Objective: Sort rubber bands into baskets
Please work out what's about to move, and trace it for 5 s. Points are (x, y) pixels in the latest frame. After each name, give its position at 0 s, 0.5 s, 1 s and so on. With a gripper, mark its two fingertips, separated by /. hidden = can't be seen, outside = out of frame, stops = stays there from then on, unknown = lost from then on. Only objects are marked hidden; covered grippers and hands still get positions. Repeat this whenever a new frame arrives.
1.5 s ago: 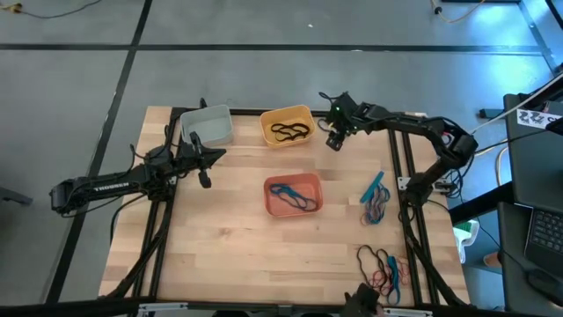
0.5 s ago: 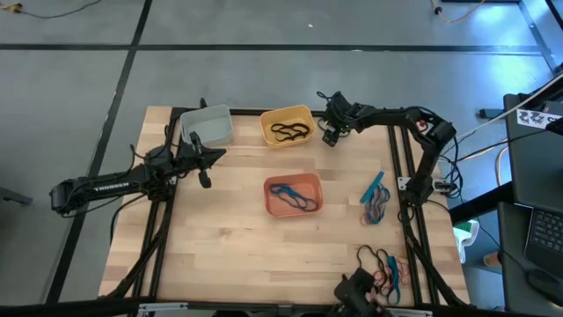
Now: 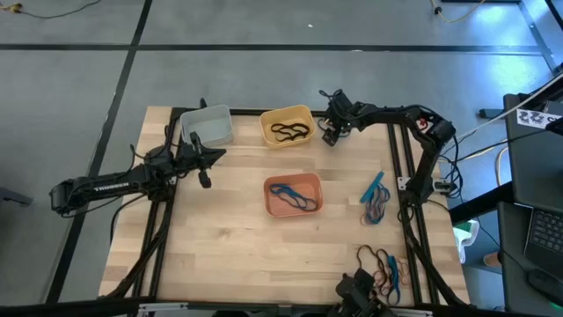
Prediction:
blue rubber band: (333, 128) (335, 128) (336, 128) (334, 129) (328, 131) (321, 133) (305, 154) (298, 172) (294, 187) (291, 193) (292, 193)
robot's right gripper: (329, 134)/(336, 126) (331, 133)/(333, 130) (333, 130)/(333, 130) (334, 123)/(335, 123) (334, 118)/(334, 118) (322, 130)/(322, 130) (304, 153)/(304, 153) (298, 175)/(298, 175) (294, 188)/(294, 187) (293, 196)/(293, 195) (294, 199)/(294, 190)

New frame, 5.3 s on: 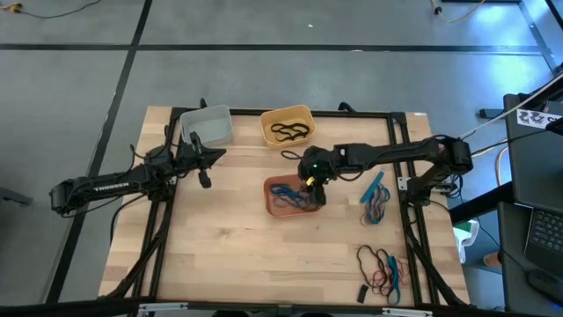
robot's left gripper: (226, 151)/(226, 151) (226, 151)/(226, 151) (226, 151)/(226, 151) (226, 151)/(226, 151) (226, 151)/(226, 151) (226, 151)/(226, 151) (226, 151)/(226, 151) (226, 151)/(226, 151) (226, 151)/(226, 151) (227, 155)/(227, 156) (232, 168)/(232, 168)
robot's right gripper: (303, 192)/(303, 181) (322, 187)/(324, 177) (344, 193)/(348, 184) (358, 199)/(364, 191) (362, 200)/(369, 193) (365, 202)/(373, 197) (356, 197)/(363, 191) (352, 193)/(359, 187) (350, 193)/(356, 188) (349, 190)/(349, 189) (334, 177)/(334, 176)

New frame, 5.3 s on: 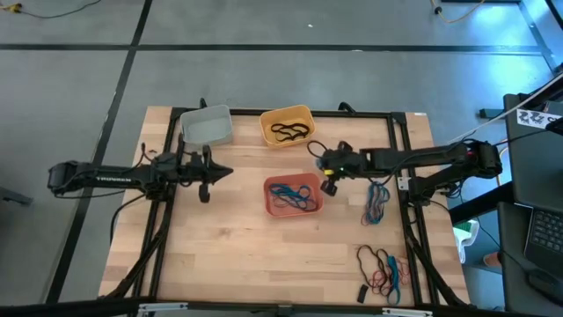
wide blue rubber band: (324, 166) (305, 165) (292, 177) (291, 189) (289, 191) stops
robot's right gripper: (320, 169)/(320, 168) (300, 169)/(300, 169) (295, 183)/(295, 182) (294, 195)/(294, 195) (293, 198)/(293, 197) (293, 201)/(294, 193) (323, 187)/(326, 179) (345, 187)/(350, 181) (362, 191)/(369, 187) stops

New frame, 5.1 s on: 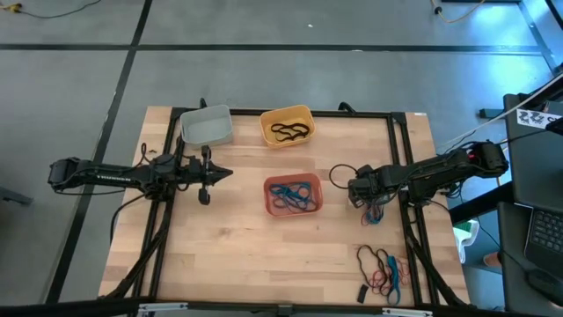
thin blue rubber band: (375, 205) (371, 203) (366, 199) hidden hidden hidden hidden hidden hidden hidden (339, 166)
pink rubber band: (371, 210) (366, 208) (361, 206) (352, 199) (344, 192) (346, 190) stops
robot's right gripper: (368, 191)/(369, 191) (363, 190)/(363, 190) (354, 184)/(354, 183) (345, 173)/(345, 173) (343, 161)/(344, 160) (333, 160)/(334, 159) (355, 163)/(355, 162) (355, 161)/(355, 160) (347, 160)/(347, 159) (335, 162)/(342, 155) (348, 181)/(355, 175)

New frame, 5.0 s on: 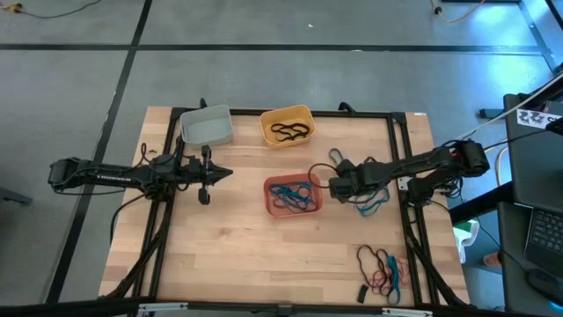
pink rubber band: (349, 188) (349, 188) (349, 188) (349, 188) (349, 188) hidden hidden hidden (359, 234) (362, 241) (364, 244)
robot's right gripper: (348, 181)/(355, 175) (351, 184)/(357, 180) (348, 186)/(354, 182) (345, 186)/(351, 182) (347, 183)/(348, 182) (347, 180)/(348, 179) (347, 174)/(347, 174) (344, 192)/(344, 192) (355, 224)/(355, 224) (367, 239)/(367, 239) (371, 240)/(375, 238)

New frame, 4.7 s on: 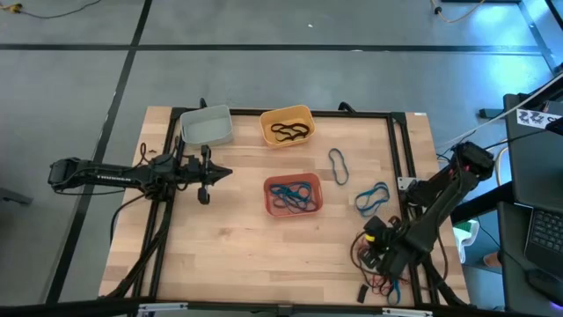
thin blue rubber band: (339, 166) (339, 166) (339, 166) (339, 166) (339, 166) (339, 166) (339, 166) (338, 166) (333, 165) (324, 165) (315, 164)
robot's right gripper: (368, 240)/(369, 240) (367, 239)/(373, 233) (351, 217)/(359, 210) (340, 191)/(347, 184) (339, 187)/(343, 178) (337, 187)/(340, 179) (338, 185)/(339, 183) (337, 183)/(337, 183) (331, 176)/(331, 176) (321, 165)/(321, 165) (313, 160)/(314, 160)

